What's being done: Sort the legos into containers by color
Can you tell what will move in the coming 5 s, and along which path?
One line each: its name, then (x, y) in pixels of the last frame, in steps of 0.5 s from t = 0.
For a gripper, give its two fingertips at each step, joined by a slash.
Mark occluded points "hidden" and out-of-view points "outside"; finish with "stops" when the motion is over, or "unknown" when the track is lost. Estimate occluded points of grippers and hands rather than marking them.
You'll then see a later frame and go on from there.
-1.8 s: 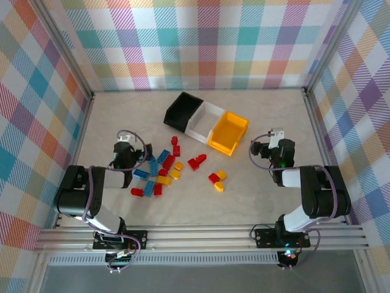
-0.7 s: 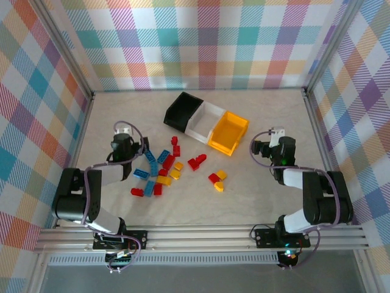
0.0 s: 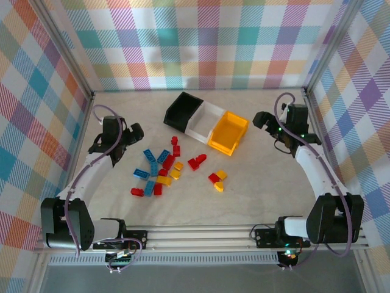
robot's left gripper: (116, 139)/(136, 130) (128, 140)/(148, 132) (153, 149)/(172, 142) (162, 160)/(182, 155) (162, 167)/(182, 162) (156, 174)/(176, 168) (153, 175)/(173, 169) (152, 175)/(173, 171) stops
robot's right gripper: (257, 119)/(274, 129) (247, 118)/(264, 127) (231, 125)/(248, 132) (216, 148)/(234, 152) (214, 157)/(232, 160) (209, 173)/(228, 173) (207, 175)/(225, 175) (203, 169)/(220, 168) (200, 174)/(214, 170) (201, 176)/(215, 172) (206, 181)/(218, 176)

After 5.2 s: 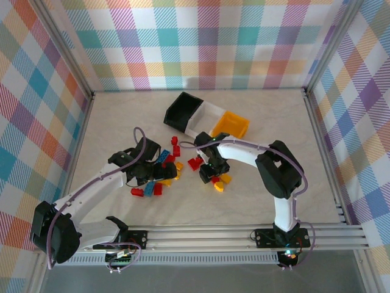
red square brick: (214, 178) (215, 179) (215, 179) (215, 179) (216, 176) (212, 162) (210, 131) (218, 135) (222, 138) hidden hidden
robot's left gripper: (151, 179)/(172, 174) (150, 180)/(171, 175) (149, 181)/(170, 176) (150, 182)/(171, 177) (151, 182)/(172, 176) (151, 179)/(172, 174) (150, 175)/(171, 171) (149, 175)/(170, 170) (149, 175)/(171, 170) (148, 171)/(168, 165) (138, 173)/(159, 165)
robot's right gripper: (207, 181)/(218, 175) (210, 181)/(217, 176) (206, 174)/(213, 170) (207, 178)/(217, 172) (211, 178)/(216, 175) (205, 160)/(211, 157) (210, 128)/(217, 126) (219, 131)/(227, 130) (218, 133)/(228, 133) (197, 167)/(209, 162) (192, 177)/(204, 172)

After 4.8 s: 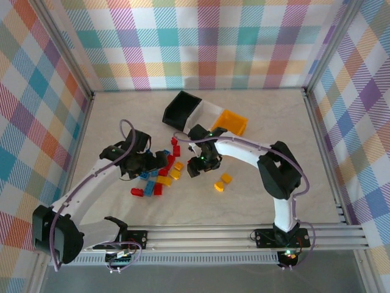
red square brick: hidden hidden (194, 165) (195, 163) hidden hidden (219, 135) (214, 134) stops
robot's left gripper: (142, 170)/(163, 163) (135, 176)/(156, 167) (135, 177)/(155, 168) (136, 177)/(156, 168) (137, 175)/(157, 167) (158, 157)/(180, 156) (165, 157)/(186, 158) (165, 158)/(186, 158) (183, 168)/(202, 173) (207, 186)/(224, 196) (209, 186)/(225, 195)
robot's right gripper: (194, 175)/(206, 171) (190, 173)/(202, 168) (191, 170)/(200, 165) (193, 167)/(199, 164) (195, 155)/(202, 153) (217, 133)/(224, 132) (213, 131)/(220, 131) (213, 132)/(222, 132) (226, 135)/(240, 135) (243, 149)/(258, 152) (244, 150)/(259, 153)

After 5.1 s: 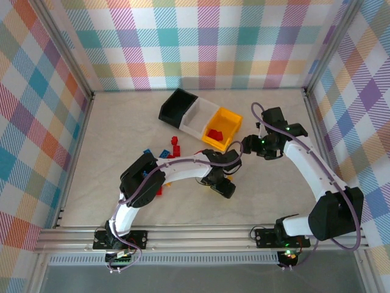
robot's left gripper: (212, 185)/(226, 194) (213, 186)/(224, 193) (213, 187)/(220, 191) (207, 175)/(214, 178) (189, 131)/(198, 133) (196, 122)/(204, 123) (197, 122)/(208, 122) (197, 122)/(208, 123) (180, 135)/(193, 136) (165, 157)/(179, 157) (163, 160)/(177, 159)
robot's right gripper: (244, 150)/(258, 153) (243, 148)/(257, 152) (243, 149)/(257, 153) (243, 150)/(257, 154) (243, 147)/(257, 152) (244, 151)/(257, 156) (243, 153)/(257, 158) (241, 154)/(254, 159) (224, 178)/(237, 177) (221, 178)/(234, 175) (218, 180)/(229, 176)

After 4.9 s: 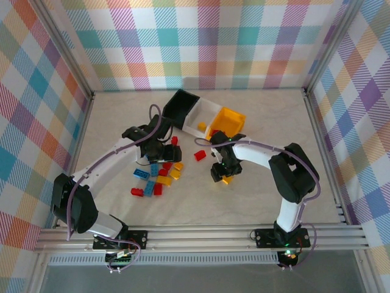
yellow square brick: (227, 178) (227, 179) (224, 170) (216, 150) (208, 130) (205, 122) (205, 122) (205, 121) hidden hidden hidden
robot's left gripper: (163, 159)/(177, 158) (164, 159)/(178, 157) (163, 158)/(177, 157) (161, 160)/(175, 159) (156, 165)/(171, 164) (154, 165)/(169, 163) (158, 161)/(173, 160) (156, 158)/(171, 156) (153, 160)/(168, 158) (148, 163)/(164, 160) (148, 164)/(164, 161)
robot's right gripper: (218, 180)/(229, 175) (223, 180)/(229, 177) (219, 170)/(225, 168) (198, 124)/(204, 123) (196, 118)/(203, 117) (202, 119)/(209, 118) (198, 115)/(213, 113) (197, 146)/(210, 144) (195, 161)/(209, 156) (193, 159)/(205, 154) (197, 157)/(205, 153)

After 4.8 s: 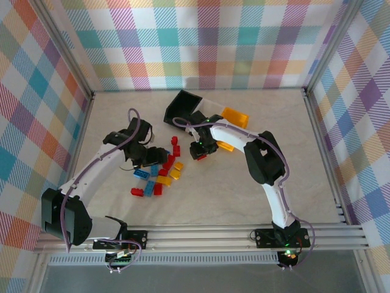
red rounded brick: (200, 156) (209, 146) (218, 136) (226, 127) (229, 124) (229, 124) hidden hidden hidden (229, 124) (229, 124)
long red brick: (169, 162) (169, 162) (169, 162) (169, 162) (169, 162) (169, 162) (168, 162) (168, 155) (178, 141) (217, 124) (230, 129)
robot's left gripper: (148, 164)/(163, 161) (148, 165)/(164, 161) (150, 166)/(165, 162) (152, 167)/(166, 164) (161, 168)/(173, 166) (165, 164)/(176, 163) (165, 163)/(174, 162) (165, 162)/(171, 162) (173, 137)/(180, 136) (219, 124)/(225, 123) (227, 129)/(236, 127)
robot's right gripper: (196, 158)/(205, 154) (199, 147)/(207, 144) (222, 123)/(230, 122) (220, 125)/(232, 124) (227, 122)/(240, 122) (229, 132)/(242, 133) (227, 133)/(240, 134) (225, 136)/(237, 137) (222, 133)/(235, 135) (234, 137)/(246, 140) (242, 148)/(254, 150)

